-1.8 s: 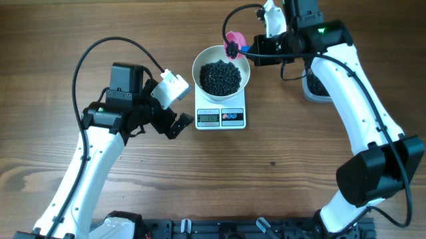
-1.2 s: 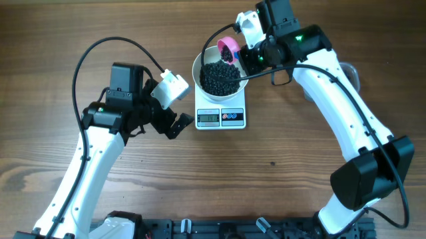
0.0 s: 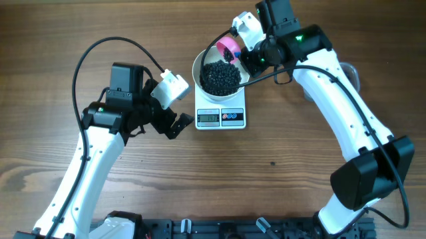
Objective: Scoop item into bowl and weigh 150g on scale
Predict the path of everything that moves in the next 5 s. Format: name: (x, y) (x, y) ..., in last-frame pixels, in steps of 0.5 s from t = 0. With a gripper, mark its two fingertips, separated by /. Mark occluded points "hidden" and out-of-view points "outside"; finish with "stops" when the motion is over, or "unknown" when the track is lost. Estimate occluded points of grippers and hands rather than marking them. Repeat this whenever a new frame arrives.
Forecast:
pink scoop with blue handle: (232, 50) (230, 49) (229, 48) (233, 46) (236, 41) (232, 42) (228, 46) stops
robot's right gripper: (243, 58)/(244, 57) (242, 55)/(243, 54) (237, 57)/(238, 57) (251, 52)/(252, 52) (254, 50)/(255, 49) (255, 48)/(255, 47) (245, 55)/(246, 55) (246, 55)/(247, 54) (241, 58)/(242, 57) stops

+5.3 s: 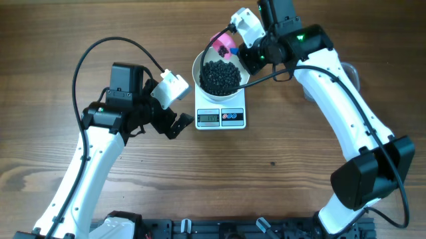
pink scoop with blue handle: (228, 47) (228, 46) (231, 44) (241, 37) (272, 30) (319, 62) (331, 74) (334, 81) (330, 80) (332, 81) (328, 88)
robot's right gripper: (240, 54)/(241, 53) (245, 51)/(246, 50) (247, 51)/(248, 50) (251, 46)/(252, 45) (295, 37)/(295, 37) (339, 72)/(340, 72) (352, 84)/(353, 84) (334, 80)/(335, 80) (331, 80)/(332, 80) (325, 70)/(338, 82) (324, 72)/(347, 98)

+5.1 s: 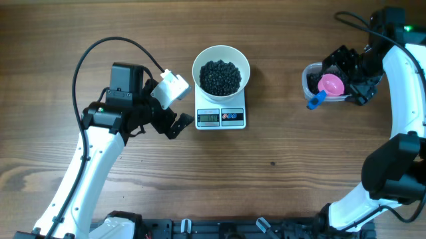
robot's left gripper: (171, 94)/(192, 119) (171, 94)/(192, 119) (171, 94)/(192, 119) (171, 94)/(192, 119) (171, 94)/(192, 119) (171, 94)/(192, 119) (171, 94)/(192, 119) (171, 94)/(192, 119) (171, 94)/(192, 119) (171, 98)/(192, 123) (161, 88)/(186, 115)
robot's right gripper: (323, 72)/(346, 98) (331, 50)/(355, 79) (338, 52)/(359, 85) (387, 69)/outside (360, 113)/(405, 121) (342, 118)/(381, 125) (334, 116)/(369, 123) (338, 118)/(372, 128) stops

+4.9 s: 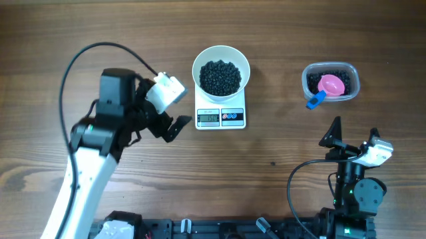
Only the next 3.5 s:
robot's left gripper: (166, 90)/(189, 117) (134, 107)/(169, 125) (120, 117)/(158, 127) (115, 121)/(154, 128) (115, 121)/(153, 126) (119, 124)/(155, 129) stops

